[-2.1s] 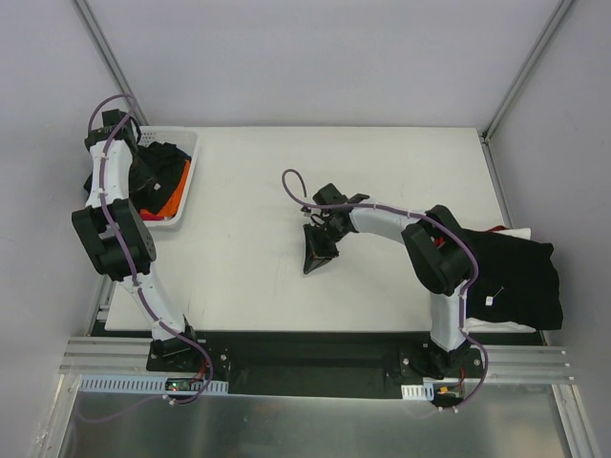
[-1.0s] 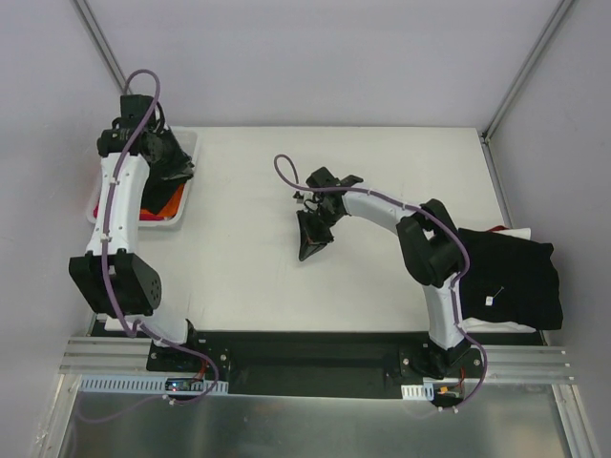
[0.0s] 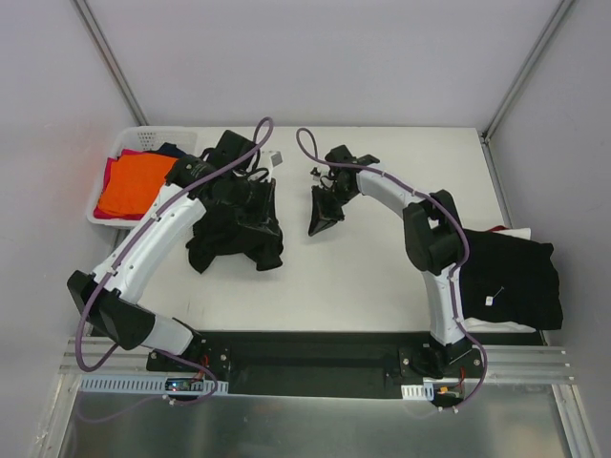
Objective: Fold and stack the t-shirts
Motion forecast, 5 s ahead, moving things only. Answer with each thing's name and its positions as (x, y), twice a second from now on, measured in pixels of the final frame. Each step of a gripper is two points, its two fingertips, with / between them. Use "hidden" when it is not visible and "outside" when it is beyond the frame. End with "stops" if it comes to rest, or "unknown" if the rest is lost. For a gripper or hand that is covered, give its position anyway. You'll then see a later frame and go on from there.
black t-shirt with blue print: (234, 234) (250, 246) (256, 253) (256, 253) (256, 253) (256, 253) (256, 253) (256, 253) (268, 232) (284, 212) (293, 201)
robot's left gripper: (279, 230)/(280, 230) (267, 228)/(268, 228) (250, 251)/(251, 251) (250, 253)/(251, 253) (254, 244)/(255, 244) (252, 245)/(253, 245) (251, 243)/(252, 243) (251, 243)/(252, 243) (248, 218)/(249, 218) (234, 185)/(235, 185) (228, 158)/(229, 158)
robot's right gripper: (310, 234)/(310, 234) (312, 246)/(323, 249) (309, 237)/(319, 239) (299, 253)/(309, 255) (296, 257)/(306, 259) (304, 256)/(314, 259) (300, 257)/(309, 260) (299, 262)/(299, 262) (320, 235)/(320, 235) (353, 194)/(353, 194) (366, 178)/(366, 178)

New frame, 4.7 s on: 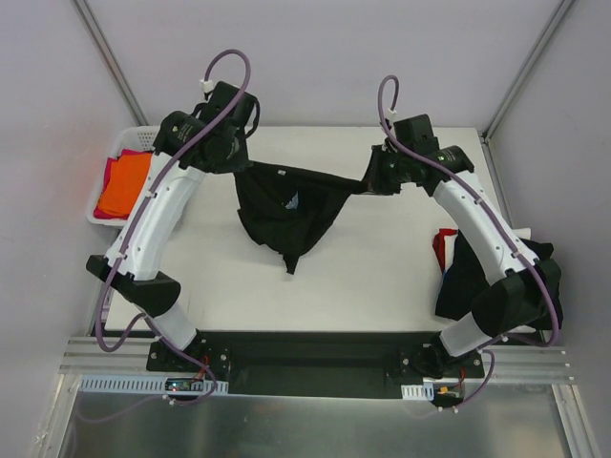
black t-shirt with blue print: (291, 204) (294, 198) (303, 200) (356, 229) (404, 249) (397, 251) (392, 252) stops
robot's left gripper: (231, 164)/(232, 164) (224, 148)/(225, 148) (215, 144)/(216, 144) (130, 154)/(131, 154) (204, 179)/(212, 178) (235, 195)/(254, 194) (255, 211)/(291, 208) (272, 219)/(306, 218) (278, 234)/(309, 233) (283, 227)/(315, 226) (278, 232)/(310, 233)
robot's right gripper: (359, 191)/(359, 191) (375, 173)/(375, 173) (396, 170)/(396, 170) (439, 184)/(439, 184) (418, 200)/(418, 200) (392, 215)/(392, 215) (395, 225)/(395, 225) (363, 220)/(386, 224) (367, 222)/(387, 227) (363, 229)/(381, 233) (361, 226)/(374, 230)

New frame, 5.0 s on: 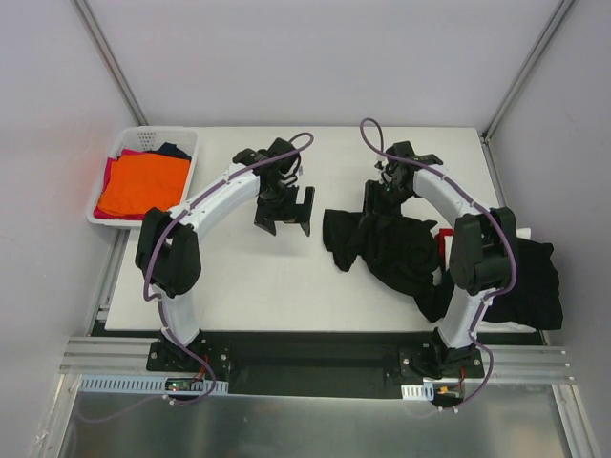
black t-shirt with blue print: (390, 252) (389, 248) (385, 243) (378, 240) (378, 237) (385, 229) (390, 221) stops
robot's left gripper: (278, 232)/(310, 233) (277, 233)/(309, 233) (286, 213)/(318, 213) (298, 216)/(330, 214) (320, 235)/(350, 235) (327, 268)/(358, 275) (346, 261)/(376, 266) (369, 275)/(391, 279) (376, 281)/(402, 285) (387, 292)/(388, 292) (381, 284)/(404, 286)
robot's right gripper: (361, 226)/(374, 230) (366, 224)/(366, 224) (383, 152)/(383, 152) (426, 163)/(426, 163) (421, 161)/(421, 161) (426, 140)/(426, 140) (436, 127)/(436, 127) (432, 137)/(432, 137) (432, 137)/(432, 137) (428, 149)/(428, 149) (427, 150)/(427, 150)

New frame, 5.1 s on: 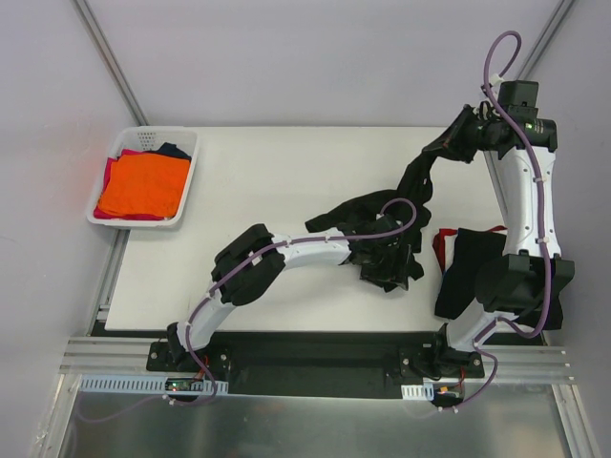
black t-shirt with blue print: (388, 224) (388, 224) (380, 228) (360, 230) (342, 233) (328, 237) (333, 238) (341, 253) (345, 256) (344, 259) (343, 265)
robot's left gripper: (380, 282)/(404, 285) (394, 279)/(395, 279) (359, 273)/(360, 273) (325, 227)/(326, 227) (274, 254)/(274, 254) (262, 216)/(263, 216) (226, 193)/(227, 193) (179, 206)/(180, 206) (151, 195)/(152, 194) (163, 177)/(164, 177) (178, 200)/(179, 200)
robot's right gripper: (426, 150)/(426, 150) (426, 151)/(426, 151) (419, 158)/(419, 158) (390, 195)/(390, 195) (360, 251)/(360, 251) (378, 232)/(378, 232) (423, 216)/(423, 216) (459, 225)/(459, 225) (489, 221)/(489, 221) (500, 211)/(500, 211) (462, 231)/(462, 231)

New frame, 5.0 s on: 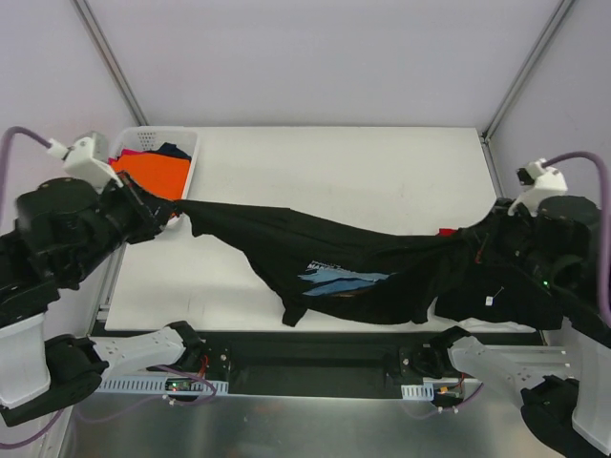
black t-shirt with blue print: (344, 264) (338, 273) (335, 275) (339, 247) (344, 219) (342, 196) (325, 181) (329, 195) (335, 210) (336, 219) (335, 225)
robot's left gripper: (174, 199)/(174, 199) (214, 202)/(215, 201) (245, 196)/(246, 196) (246, 144)/(247, 144) (233, 146)/(234, 146) (229, 111)/(230, 111) (160, 119)/(161, 119) (164, 126)/(165, 126) (184, 136)/(185, 136) (231, 157)/(231, 157) (232, 159)/(233, 159)
robot's right gripper: (465, 229)/(465, 229) (421, 236)/(421, 236) (388, 223)/(388, 223) (399, 176)/(399, 176) (411, 167)/(411, 167) (425, 142)/(425, 142) (472, 144)/(472, 144) (478, 154)/(478, 154) (461, 168)/(461, 168) (414, 175)/(414, 175) (408, 169)/(408, 169)

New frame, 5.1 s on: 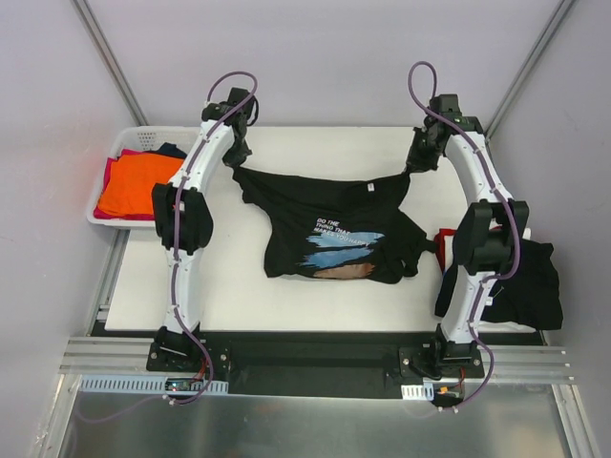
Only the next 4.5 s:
robot's left gripper: (232, 165)/(233, 165) (214, 193)/(244, 184) (284, 221)/(306, 219) (268, 243)/(289, 242) (270, 245)/(291, 244) (264, 256)/(285, 255) (266, 262)/(287, 261) (268, 268)/(291, 267) (272, 267)/(294, 267) (265, 243)/(288, 243)
robot's right gripper: (407, 171)/(407, 171) (394, 194)/(416, 204) (359, 227)/(379, 231) (333, 198)/(350, 202) (332, 213)/(346, 216) (335, 191)/(335, 191) (335, 169)/(352, 177) (356, 218)/(376, 223) (387, 271)/(401, 274) (388, 270)/(403, 273)

